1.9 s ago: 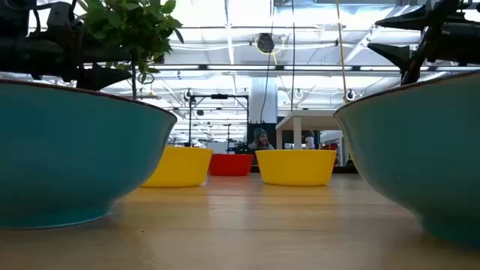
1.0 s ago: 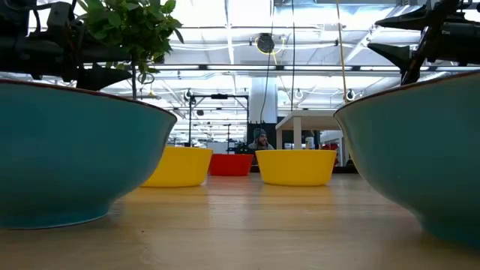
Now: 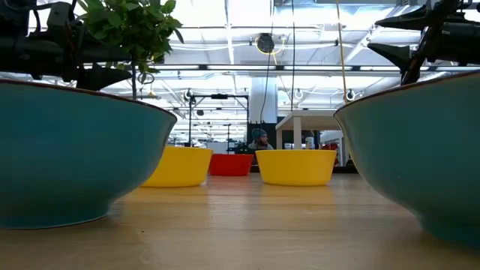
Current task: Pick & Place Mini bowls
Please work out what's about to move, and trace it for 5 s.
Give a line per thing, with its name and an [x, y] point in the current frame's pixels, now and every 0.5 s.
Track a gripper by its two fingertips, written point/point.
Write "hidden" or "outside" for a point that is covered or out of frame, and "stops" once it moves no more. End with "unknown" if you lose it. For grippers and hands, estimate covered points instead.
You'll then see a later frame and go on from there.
robot's right gripper: [372, 40]/[367, 59] [372, 40]/[367, 59] [372, 42]/[367, 60] [372, 39]/[367, 58] [372, 39]/[367, 60] [369, 17]/[363, 38] [389, 50]/[387, 69] [430, 112]/[434, 125] [413, 155]/[416, 159] [423, 173]/[423, 173] [376, 81]/[376, 82]

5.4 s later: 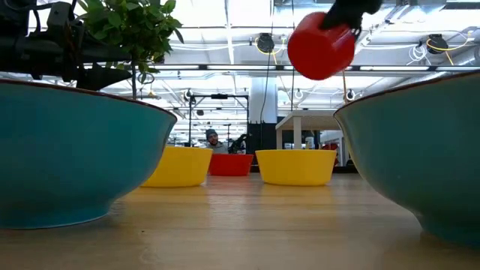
small red bowl: [321, 46] [349, 99] hidden hidden hidden hidden hidden hidden hidden hidden hidden
yellow bowl: [296, 167] [296, 167] [296, 167] [296, 167] [296, 167] [296, 167] [296, 163] [293, 139] [291, 115] [301, 101] [331, 100]
robot's right gripper: [319, 33]/[319, 33] [340, 99]/[340, 99] [366, 112]/[366, 112] [364, 111]/[365, 111] [354, 100]/[360, 99] [328, 30]/[325, 41] [339, 90]/[320, 96] [332, 167]/[314, 162] [328, 155]/[327, 155] [300, 32]/[300, 32] [348, 89]/[348, 89]

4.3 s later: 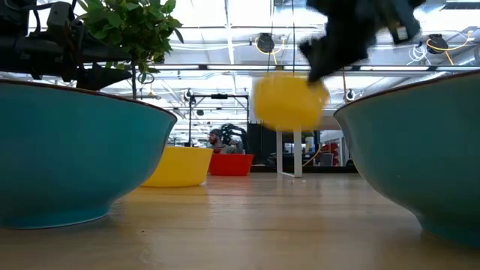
yellow bowl: [289, 101] [319, 101] [348, 100] [354, 101] stops
teal ceramic bowl: [457, 154] [457, 154] [457, 154] [457, 154] [457, 154] [457, 154] [457, 154] [457, 154] [425, 153] [365, 111] [302, 42]
robot's right gripper: [307, 78]/[307, 78] [335, 76]/[335, 76] [350, 94]/[350, 94] [349, 97]/[349, 97] [346, 88]/[346, 88] [341, 58]/[332, 65] [390, 23]/[351, 38] outside outside [430, 153]/[426, 153] [312, 34]/[312, 34]

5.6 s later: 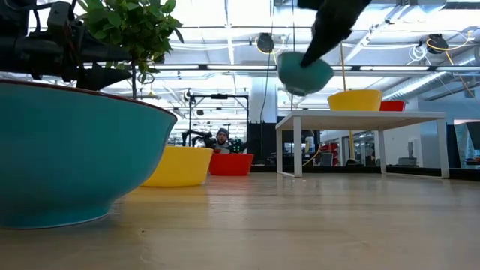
teal ceramic bowl: [305, 73] [309, 96] [305, 101] [302, 102] stops
robot's left gripper: [134, 72]/[131, 55] [134, 72]/[131, 55] [134, 72]/[131, 55] [134, 72]/[131, 55] [134, 72]/[131, 55] [134, 72]/[131, 55] [134, 65]/[130, 45] [126, 24]/outside [128, 30]/[119, 5] [135, 27]/[127, 2] [91, 105]/[93, 90]
robot's right gripper: [303, 67]/[303, 67] [304, 92]/[304, 92] [297, 98]/[297, 98] [296, 98]/[298, 98] [294, 77]/[298, 77] [292, 20]/[298, 27] outside outside outside outside outside

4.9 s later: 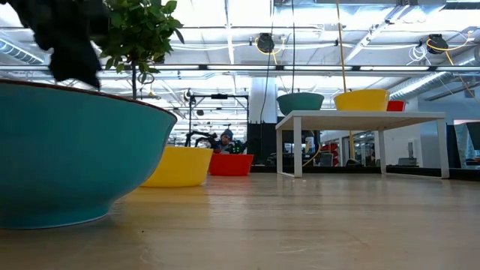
small red bowl: hidden hidden hidden hidden [170, 86] [233, 85] [265, 126] [246, 149] [245, 165] [247, 165] [250, 166]
robot's left gripper: [105, 88]/[105, 70] [63, 148]/[73, 146] [52, 171]/[57, 174] [76, 161]/[76, 161] [189, 73]/[189, 72] [273, 56]/[273, 56] [290, 117]/[291, 116] [274, 141]/[275, 141] [271, 150]/[271, 149] [290, 119]/[301, 108] [290, 92]/[300, 79]
robot's right gripper: outside outside outside outside outside outside/[320, 9] [329, 6]/[325, 15] [334, 10]/[329, 18] [334, 10]/[329, 18] [327, 10]/[323, 18] [323, 29]/[318, 35]

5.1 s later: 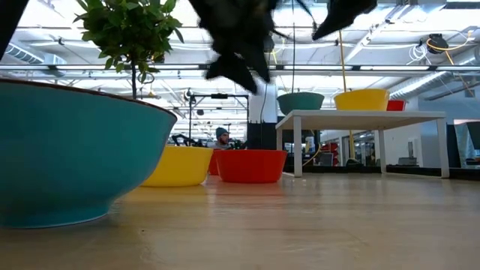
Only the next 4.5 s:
small red bowl: [251, 166] [251, 166] [249, 166] [243, 166] [241, 166] [270, 129] [299, 92] [331, 63] [366, 72] [381, 87]
robot's left gripper: [264, 91]/[274, 79] [186, 42]/[195, 26] [162, 45]/[171, 29] [149, 38]/[158, 19] [150, 40]/[159, 22] [156, 44]/[165, 27] [170, 55]/[181, 41] [178, 101]/[190, 92] [179, 134]/[192, 131] [178, 139]/[191, 135]
robot's right gripper: [319, 36]/[315, 41] [291, 99]/[285, 104] [291, 153]/[280, 151] [281, 131]/[274, 129] [263, 165]/[255, 159] [264, 164]/[264, 163] [286, 88]/[286, 88] [320, 50]/[320, 50] [356, 72]/[356, 72] [363, 93]/[363, 93]

